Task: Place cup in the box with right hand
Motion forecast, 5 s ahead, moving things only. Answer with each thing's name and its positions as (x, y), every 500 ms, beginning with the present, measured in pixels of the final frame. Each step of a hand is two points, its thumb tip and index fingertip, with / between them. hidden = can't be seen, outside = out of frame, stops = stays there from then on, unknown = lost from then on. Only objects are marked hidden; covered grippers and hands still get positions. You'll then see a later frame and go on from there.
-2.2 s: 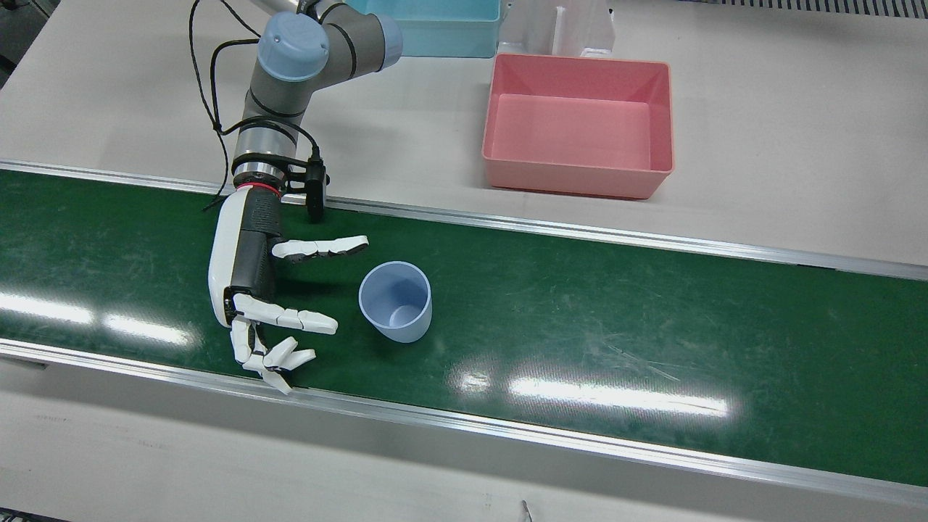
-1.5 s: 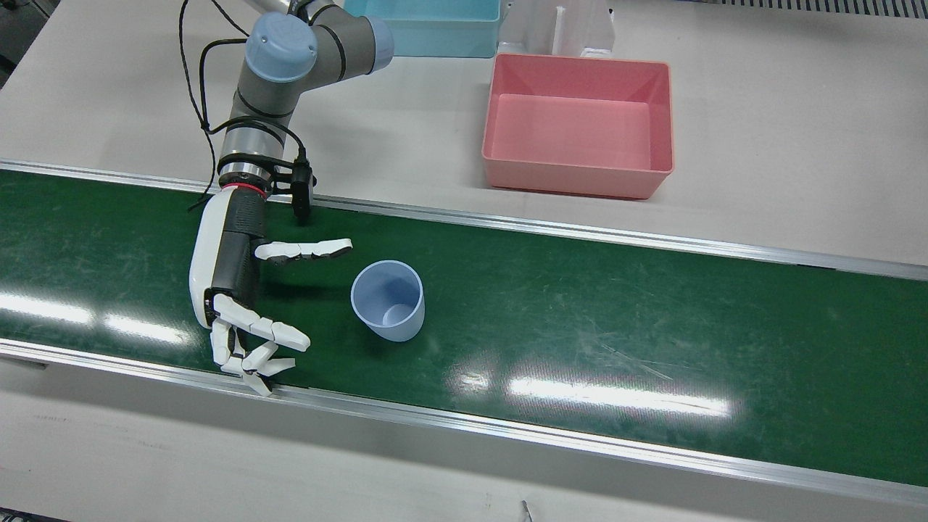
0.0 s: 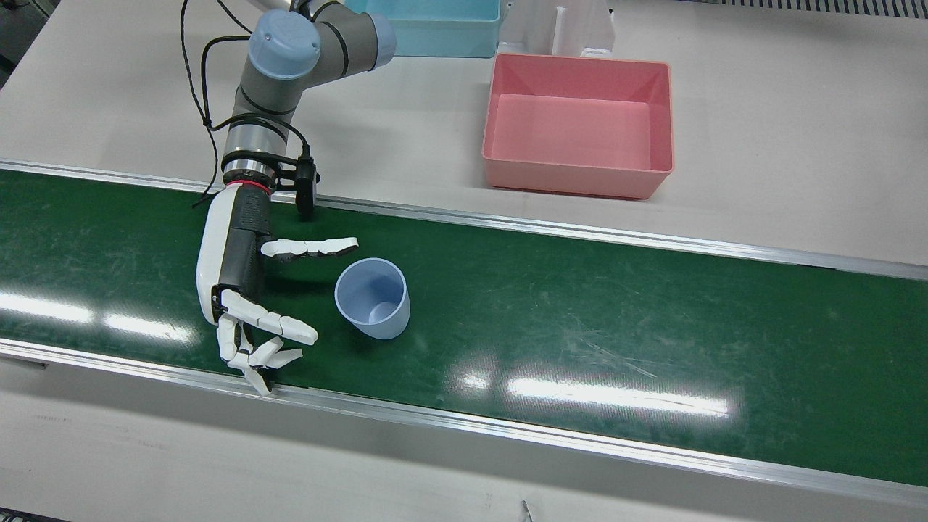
light blue plastic cup: (373, 299) (368, 298) (363, 296) (358, 295) (353, 295) (348, 294) (343, 294) (338, 293) (333, 292) (329, 292) (325, 291)

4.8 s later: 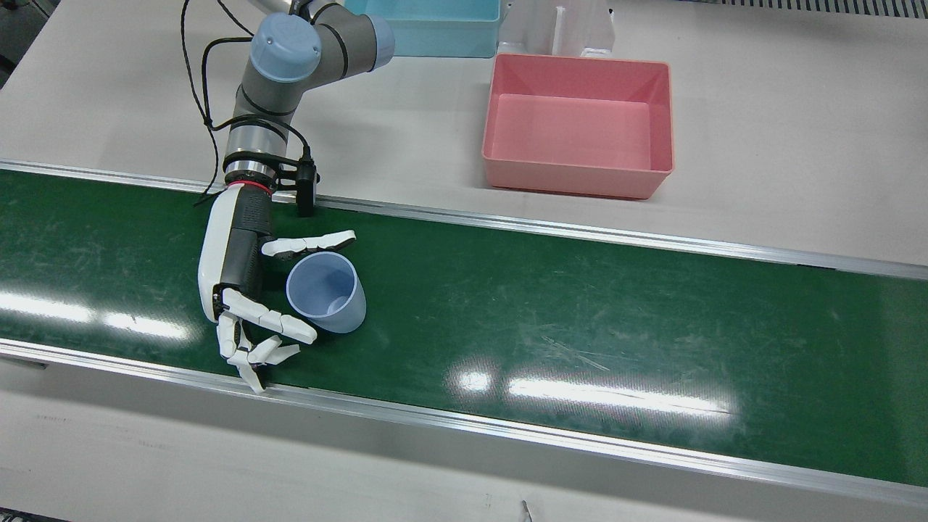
light blue plastic cup: (326, 291) (322, 291) (318, 291) (314, 290) (310, 290) (310, 287) (309, 285) (312, 279) (341, 248) (419, 183) (475, 127)
white five-fingered robot hand: (354, 233)/(315, 338) (350, 234)/(312, 338) (350, 236)/(311, 337) (350, 239)/(310, 337) (351, 242)/(309, 336) (350, 250)/(309, 329) (350, 258)/(310, 321) (352, 260)/(313, 310) (377, 227)/(345, 274) (431, 160)/(433, 201) (484, 104)/(497, 140)

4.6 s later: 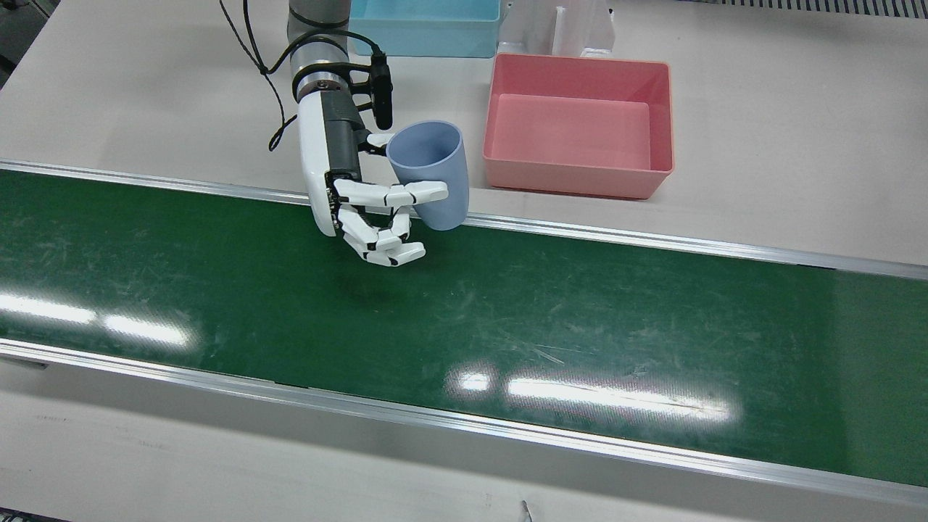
light blue plastic cup: (431, 173) (483, 118) (536, 64) (541, 61) (542, 70) (553, 98) (564, 125) (579, 140) (599, 139) (620, 138) (627, 133)
white five-fingered robot hand: (439, 149)/(447, 190) (492, 96)/(506, 130) (545, 42)/(566, 71) (549, 41)/(569, 68) (550, 44)/(568, 76) (557, 39)/(579, 90) (564, 35)/(590, 105) (525, 50)/(551, 124) (423, 91)/(447, 148) (321, 133)/(343, 173) outside

